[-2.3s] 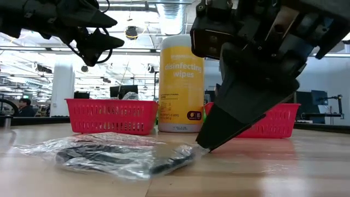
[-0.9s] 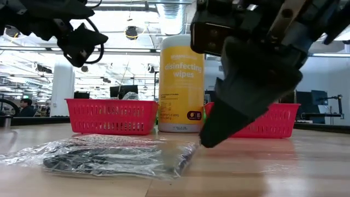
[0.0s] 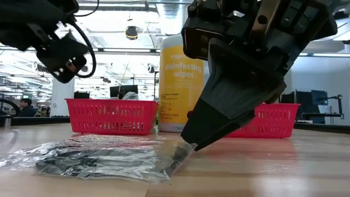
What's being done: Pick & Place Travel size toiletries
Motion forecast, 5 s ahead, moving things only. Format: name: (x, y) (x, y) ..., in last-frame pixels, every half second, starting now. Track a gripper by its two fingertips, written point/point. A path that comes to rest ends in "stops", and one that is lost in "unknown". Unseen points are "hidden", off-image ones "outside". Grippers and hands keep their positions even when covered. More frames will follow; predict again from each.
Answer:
black items in clear plastic bag: (98, 158) (76, 160) (54, 162) (32, 164) (32, 164) (32, 164) (39, 160) (50, 153) (62, 147) (74, 142) (86, 137)
robot's left gripper: (89, 52)/(69, 24) (72, 55)/(40, 20) (13, 28)/outside outside outside outside outside outside (16, 184)/outside (23, 181)/outside (53, 170)/(33, 166)
robot's right gripper: (186, 143)/(188, 149) (166, 177)/(167, 177) (165, 156)/(166, 158) (164, 154)/(166, 157) (164, 152)/(166, 157) (163, 147)/(166, 157) (164, 147)/(166, 157) (161, 143)/(164, 155) (132, 116)/(140, 133) (134, 121)/(142, 137) (136, 127)/(139, 132)

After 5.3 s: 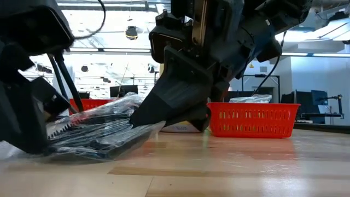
black items in clear plastic bag: (93, 135) (134, 57) (154, 0) hidden hidden hidden hidden hidden (159, 0) (148, 26) (137, 65)
robot's left gripper: (43, 156)/(18, 149) (55, 102)/(37, 87) (93, 3)/outside outside outside outside outside outside outside (136, 18)/(136, 17) (129, 56)/(129, 56)
robot's right gripper: (138, 128)/(138, 129) (167, 48)/(167, 48) outside outside outside outside outside outside outside outside/(203, 0) outside

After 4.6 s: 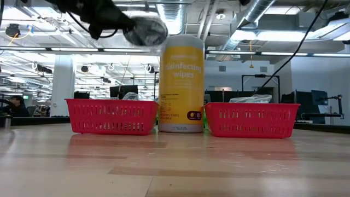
black items in clear plastic bag: (145, 32) (135, 73) (129, 88) (131, 93) (133, 100) (133, 100) (132, 101) stops
robot's left gripper: (135, 26)/(135, 25) (126, 64)/(127, 64) (123, 78)/(123, 78) (121, 85)/(121, 85) (124, 95)/(125, 95) (125, 94)/(126, 94) (124, 93)/(128, 91) (125, 79)/(130, 75) (119, 77)/(122, 74) (103, 89)/(101, 84) (65, 105)/(58, 97)

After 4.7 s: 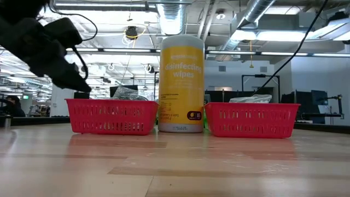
robot's left gripper: (92, 91)/(87, 85) (33, 116)/(23, 105) (0, 131)/outside (0, 135)/outside outside outside outside outside outside outside outside

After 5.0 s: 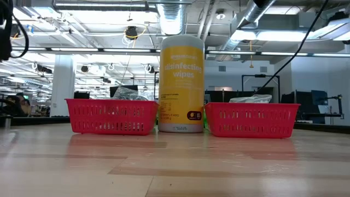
pale toiletry in clear plastic bag: hidden (11, 51) (52, 13) hidden hidden hidden hidden hidden hidden (240, 34) (236, 51)
robot's right gripper: outside outside outside outside outside outside outside outside outside (242, 23)/(242, 23) (239, 45)/(239, 45)

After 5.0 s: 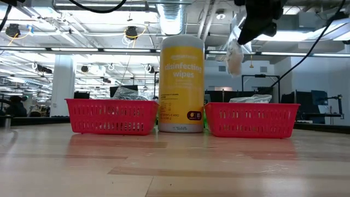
pale toiletry in clear plastic bag: (236, 51) (231, 67) (234, 84) (231, 94) (231, 99) (232, 104) (234, 108) stops
robot's right gripper: (239, 45)/(239, 45) (234, 57)/(234, 57) (239, 70)/(239, 70) (233, 81)/(233, 81) (235, 92)/(235, 92) (238, 96)/(239, 97) (234, 87)/(236, 93) (240, 60)/(240, 72) (253, 48)/(249, 61) (257, 44)/(252, 57) (257, 43)/(252, 57)

